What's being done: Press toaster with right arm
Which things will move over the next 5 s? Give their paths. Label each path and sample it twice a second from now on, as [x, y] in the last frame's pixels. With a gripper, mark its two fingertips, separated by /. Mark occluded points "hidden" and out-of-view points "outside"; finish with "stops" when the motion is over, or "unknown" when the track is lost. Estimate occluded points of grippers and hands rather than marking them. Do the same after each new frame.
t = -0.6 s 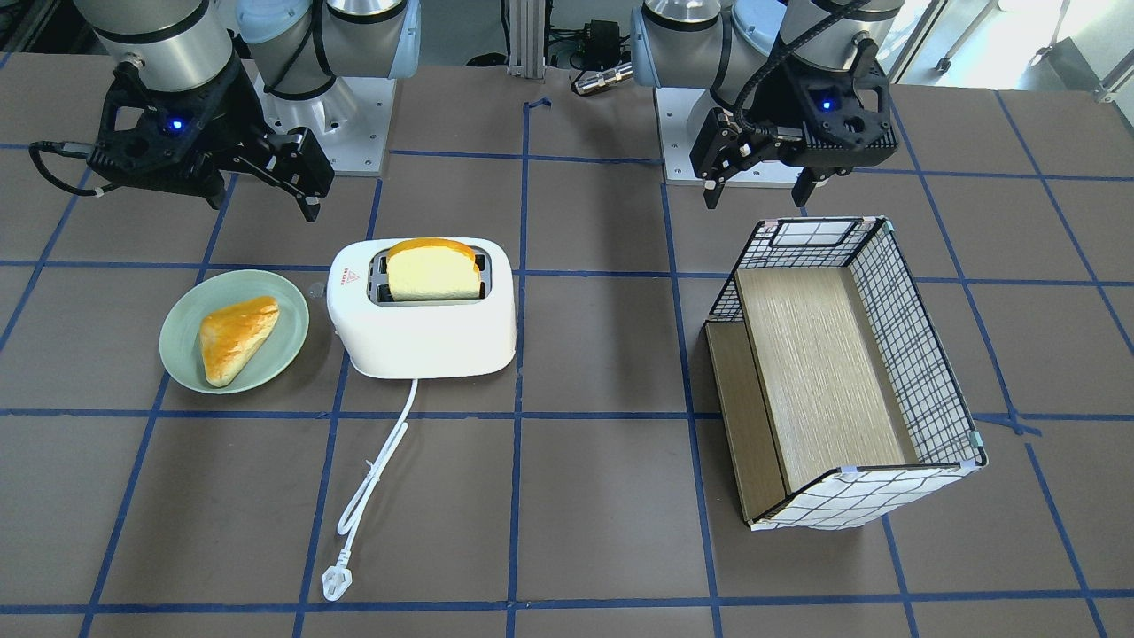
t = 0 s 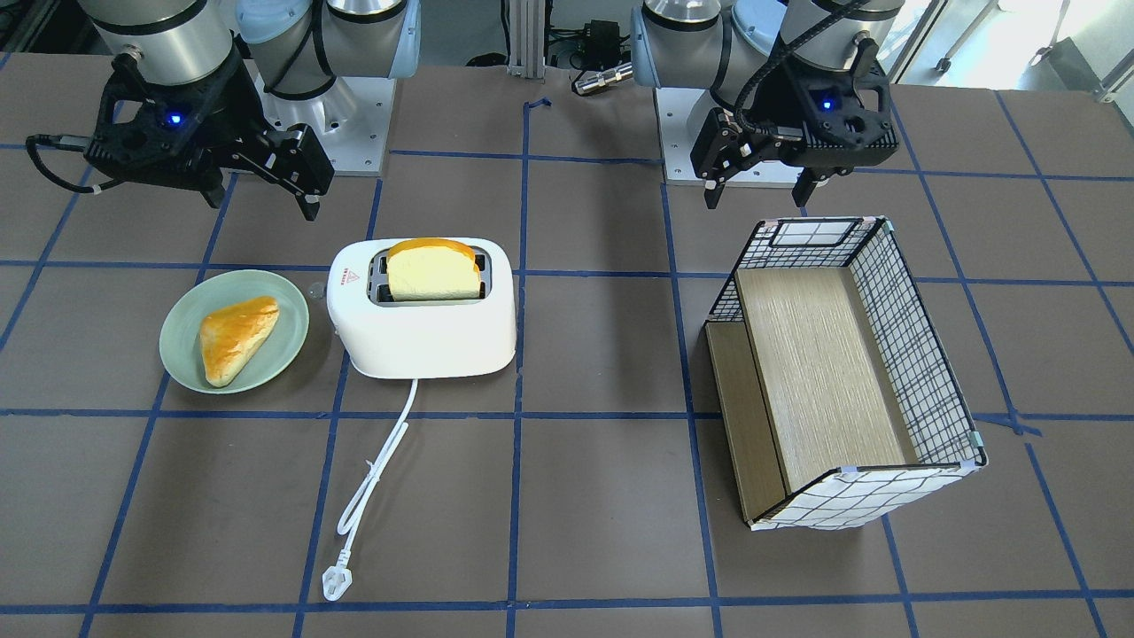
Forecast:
robot's right gripper: [311, 215]/[225, 203] [310, 216]/[223, 205] [307, 220]/[220, 207] [307, 220]/[220, 208] [304, 222]/[218, 209] [296, 224]/[210, 211] [279, 228]/[198, 219] [247, 244]/[222, 243] [259, 265]/[258, 265] [283, 269]/[283, 269] [305, 276]/[305, 276]

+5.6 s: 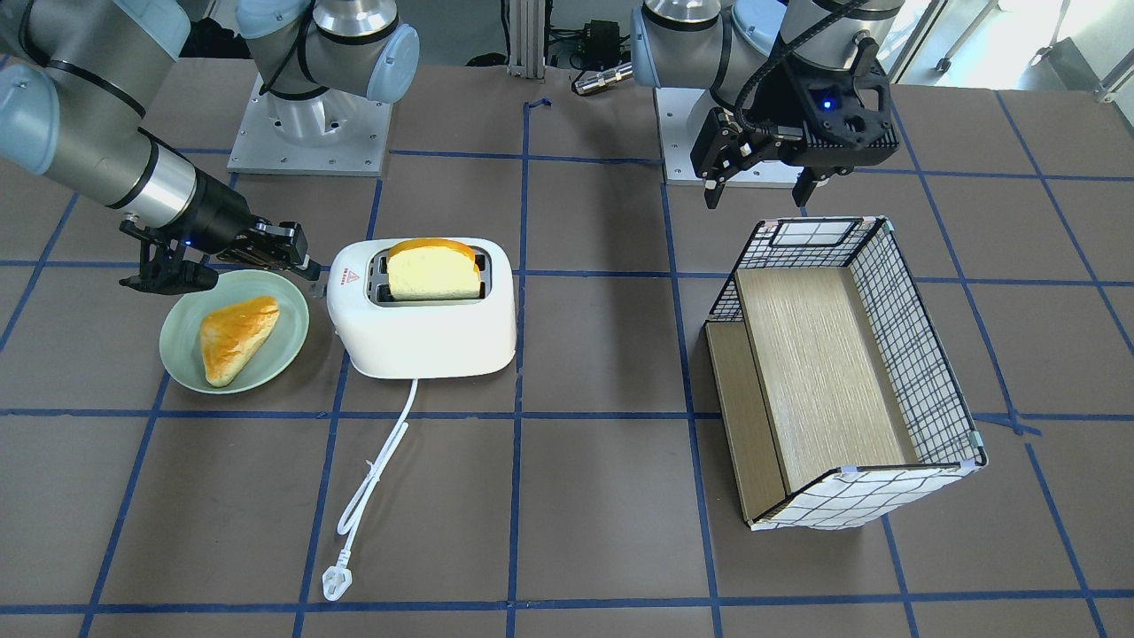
robot's right gripper: [317, 274]/[317, 274] [324, 280]/[324, 280] [325, 285]/[325, 285] [327, 290]/[326, 290] [327, 295]/[327, 295] [325, 295]/[325, 295] [309, 285]/[309, 285] [279, 257]/[279, 257] [239, 247]/[219, 243] [255, 240]/[187, 223] [327, 236]/[250, 219]

